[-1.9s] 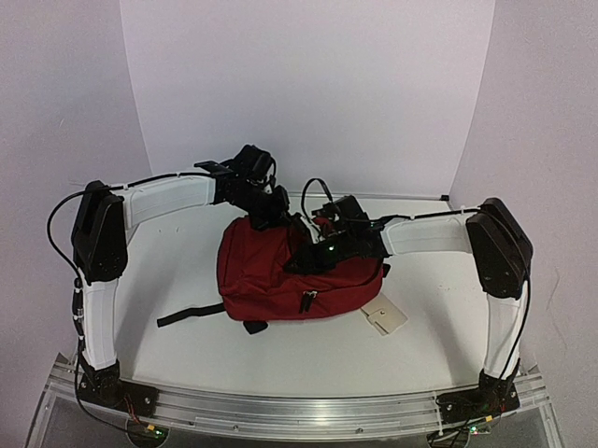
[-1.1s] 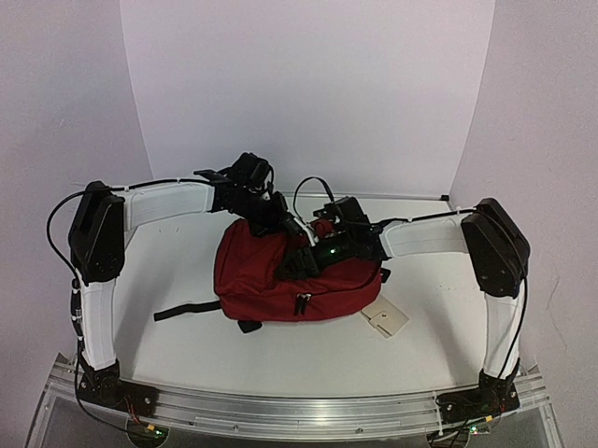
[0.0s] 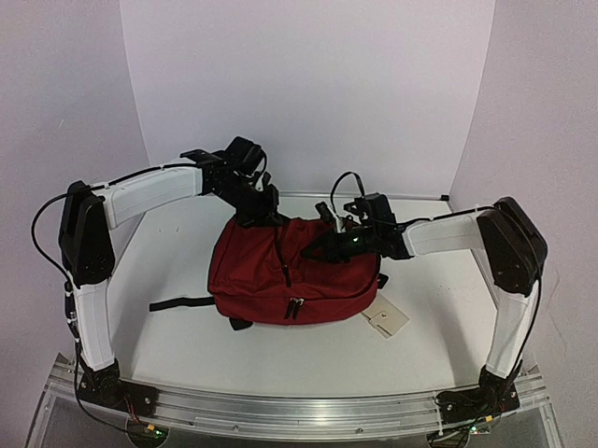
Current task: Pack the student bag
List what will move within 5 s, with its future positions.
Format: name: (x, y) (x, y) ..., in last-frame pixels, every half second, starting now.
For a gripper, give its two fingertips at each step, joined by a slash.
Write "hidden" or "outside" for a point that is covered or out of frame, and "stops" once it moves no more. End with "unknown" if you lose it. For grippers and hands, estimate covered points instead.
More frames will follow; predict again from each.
red backpack: (291, 272) (287, 273) (287, 273) (287, 273) (286, 273) (334, 230) (356, 235) (356, 238) (354, 240) (353, 238) (335, 232)
robot's left gripper: (281, 224)/(281, 224) (280, 228)/(280, 228) (282, 228)/(283, 227) (278, 226)/(280, 225) (276, 227)/(278, 226) (258, 204)/(262, 202) (235, 228)/(257, 218) (293, 233)/(310, 225) (290, 237)/(312, 225) (310, 231)/(325, 224) (289, 221)/(289, 221)
robot's right gripper: (301, 255)/(302, 255) (264, 266)/(264, 266) (297, 240)/(308, 246) (364, 259)/(390, 265) (357, 276)/(357, 276) (346, 154)/(346, 154) (328, 176)/(328, 176) (328, 174)/(328, 174) (320, 171)/(320, 171) (320, 171)/(320, 171) (319, 145)/(319, 145)

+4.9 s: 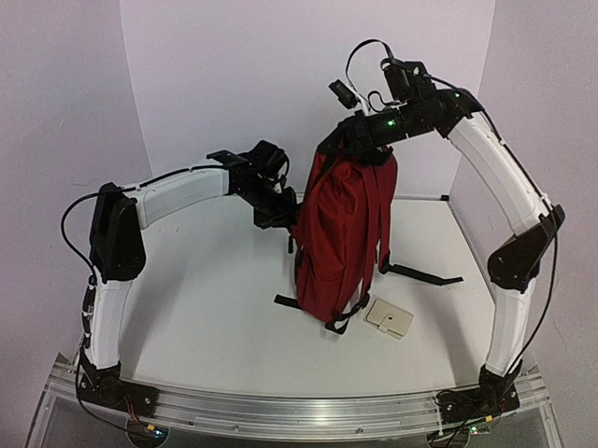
red backpack: (343, 228) (285, 257) (262, 268) stops
beige wallet with snap: (389, 318) (389, 318) (389, 318) (388, 318) (388, 317) (392, 316) (394, 315) (394, 316) (392, 319) (381, 256) (331, 225)
robot's left gripper: (294, 225)/(294, 225) (234, 220)/(234, 220) (240, 248)/(246, 245) (243, 243)/(267, 232) (239, 236)/(267, 224) (234, 229)/(262, 217) (235, 228)/(262, 216) (235, 228)/(262, 217) (235, 229)/(261, 217) (233, 231)/(261, 220) (246, 238)/(250, 237)
robot's right gripper: (321, 148)/(321, 148) (327, 216)/(327, 216) (329, 257)/(337, 253) (390, 291)/(403, 271) (393, 336)/(404, 309) (399, 317)/(404, 306) (393, 279)/(399, 263) (407, 315)/(411, 303) (407, 315)/(407, 315) (405, 252)/(405, 252) (342, 224)/(342, 224)

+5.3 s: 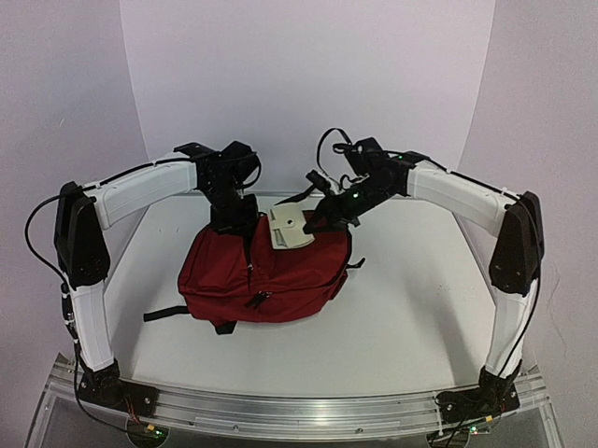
red backpack: (264, 267) (264, 267) (264, 267) (264, 267) (264, 267) (265, 267) (265, 268) (263, 270) (263, 268) (282, 256) (299, 251)
beige wallet with snap: (291, 226) (264, 244) hidden hidden hidden hidden hidden hidden hidden hidden hidden
robot's left gripper: (247, 235)/(248, 235) (248, 230)/(249, 230) (252, 230)/(252, 230) (245, 222)/(248, 221) (244, 228)/(263, 217) (256, 210)/(281, 200) (262, 250)/(290, 245) (237, 268)/(271, 258) (296, 245)/(302, 242) (303, 199)/(317, 194) (277, 236)/(294, 233)
robot's right gripper: (307, 231)/(307, 231) (279, 250)/(279, 250) (253, 245)/(253, 245) (230, 246)/(238, 253) (280, 208)/(290, 220) (298, 244)/(311, 244) (335, 236)/(354, 239) (327, 261)/(341, 267) (329, 257)/(333, 259) (349, 231)/(349, 231) (365, 210)/(379, 212)

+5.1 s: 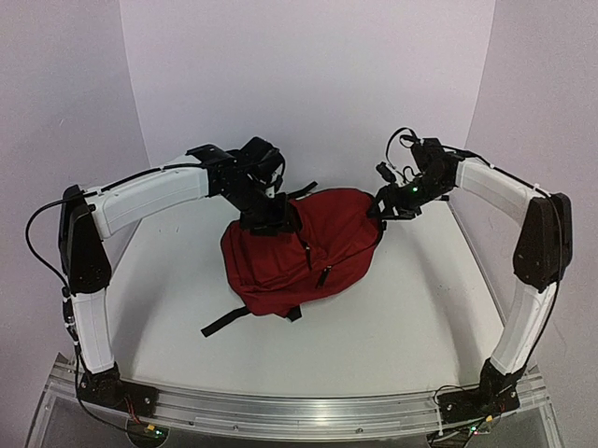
robot's left gripper: (277, 233)/(291, 231) (290, 226)/(292, 226) (285, 239)/(300, 232) (287, 216)/(302, 213) (308, 258)/(320, 256) (299, 273)/(309, 271) (307, 270)/(308, 270) (313, 258)/(314, 258) (310, 253)/(311, 253) (313, 250)/(314, 250) (294, 234)/(295, 234)
robot's right gripper: (367, 215)/(380, 217) (354, 214)/(365, 216) (361, 258)/(371, 256) (351, 239)/(361, 242) (346, 243)/(356, 250) (345, 242)/(355, 248) (339, 252)/(349, 257) (322, 271)/(336, 278) (310, 265)/(324, 276) (308, 266)/(313, 271) (315, 266)/(315, 266)

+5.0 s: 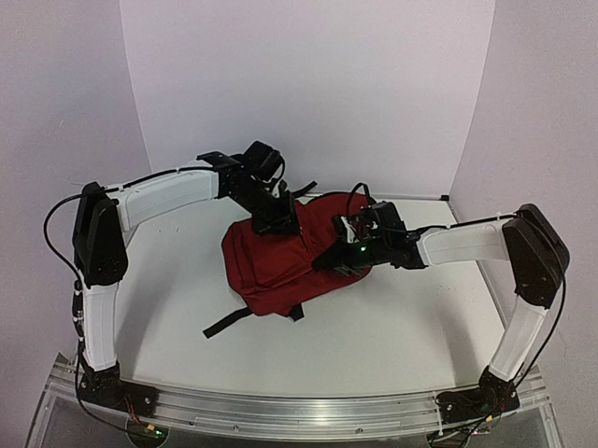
red backpack: (300, 253) (301, 256) (302, 257) (305, 257) (306, 258) (321, 267) (332, 273) (334, 275) (324, 274) stops
robot's left gripper: (295, 232)/(295, 232) (274, 210)/(274, 209) (273, 211)/(275, 209) (220, 226)/(249, 210) (242, 296)/(262, 286) (245, 257)/(254, 250) (228, 227)/(249, 214) (264, 306)/(283, 296) (245, 250)/(261, 237) (250, 282)/(273, 267) (242, 280)/(262, 265)
robot's right gripper: (316, 265)/(316, 265) (331, 274)/(331, 274) (334, 272)/(335, 272) (357, 209)/(376, 205) (342, 210)/(356, 207) (366, 271)/(376, 270) (346, 243)/(356, 239) (385, 245)/(397, 247) (374, 291)/(382, 295) (382, 259)/(394, 268) (375, 265)/(388, 272)

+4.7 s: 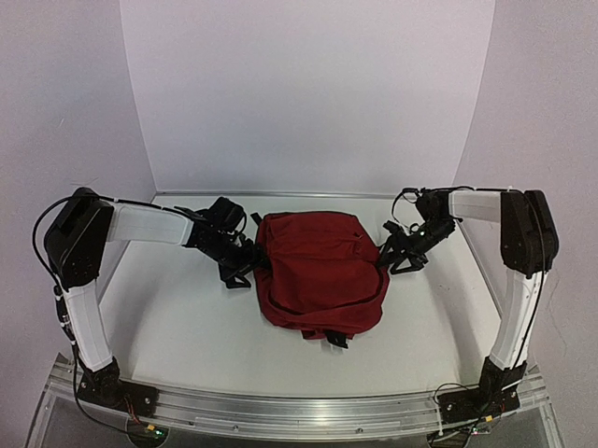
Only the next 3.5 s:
red backpack: (320, 273) (321, 273) (327, 266) (319, 210) (304, 221) (298, 279) stops
robot's left gripper: (250, 285)/(272, 269) (243, 281)/(262, 266) (265, 261)/(265, 261) (261, 192)/(262, 192) (248, 203)/(248, 203) (235, 264)/(241, 260) (201, 244)/(232, 227) (175, 245)/(209, 231)
robot's right gripper: (378, 265)/(392, 272) (371, 267)/(384, 275) (375, 253)/(375, 253) (374, 173)/(374, 173) (351, 215)/(351, 215) (354, 279)/(364, 282) (372, 222)/(389, 226) (422, 223)/(443, 224)

